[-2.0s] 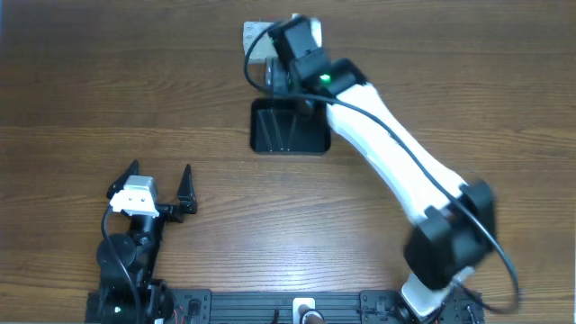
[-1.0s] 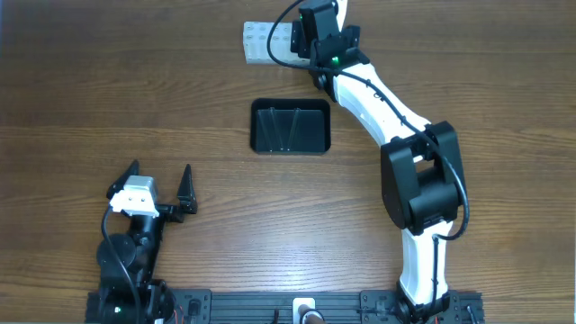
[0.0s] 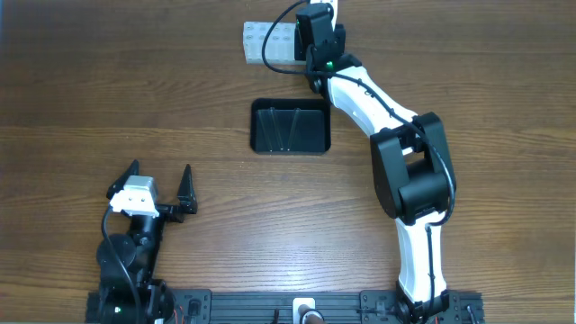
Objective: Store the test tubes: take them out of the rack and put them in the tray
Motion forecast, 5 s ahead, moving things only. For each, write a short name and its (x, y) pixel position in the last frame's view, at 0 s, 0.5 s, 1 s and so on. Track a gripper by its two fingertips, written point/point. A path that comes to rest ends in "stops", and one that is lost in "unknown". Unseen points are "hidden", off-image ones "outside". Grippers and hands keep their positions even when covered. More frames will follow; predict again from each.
right gripper: (305, 40)/(326, 41) (306, 40)/(324, 41) (307, 40)/(321, 41) (303, 39)/(317, 39) (326, 40)/(341, 41) (323, 78)/(336, 79) (309, 121)/(318, 122) (308, 124)/(317, 125) (306, 127)/(316, 128) (305, 125)/(318, 126) (332, 98)/(362, 91)

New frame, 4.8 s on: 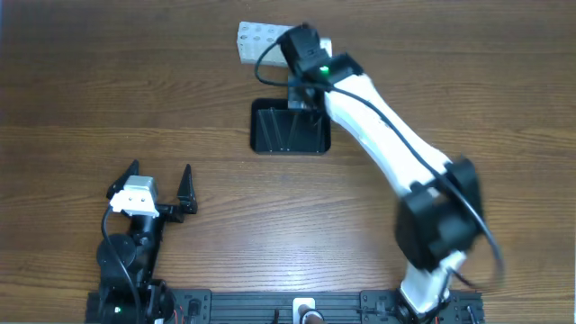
right gripper: (304, 121)/(320, 122) (389, 54)/(446, 29) (417, 138)/(474, 144) (408, 158)/(463, 164) (403, 160)/(457, 165) stops

